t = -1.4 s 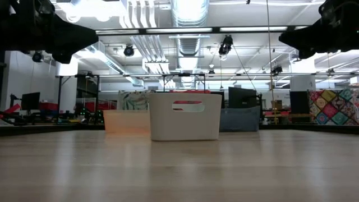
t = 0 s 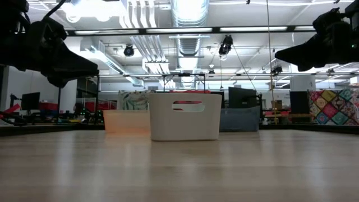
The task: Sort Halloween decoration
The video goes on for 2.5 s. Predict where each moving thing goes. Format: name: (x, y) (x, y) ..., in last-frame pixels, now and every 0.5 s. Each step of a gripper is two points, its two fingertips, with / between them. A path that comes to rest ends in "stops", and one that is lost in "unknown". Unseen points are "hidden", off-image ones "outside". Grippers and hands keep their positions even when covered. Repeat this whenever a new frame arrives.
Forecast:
robot's left gripper: (98, 71)/(97, 68) (99, 75)/(98, 72) (98, 81)/(97, 79) (98, 88)/(97, 86) (97, 94)/(96, 93) (96, 100)/(95, 100)

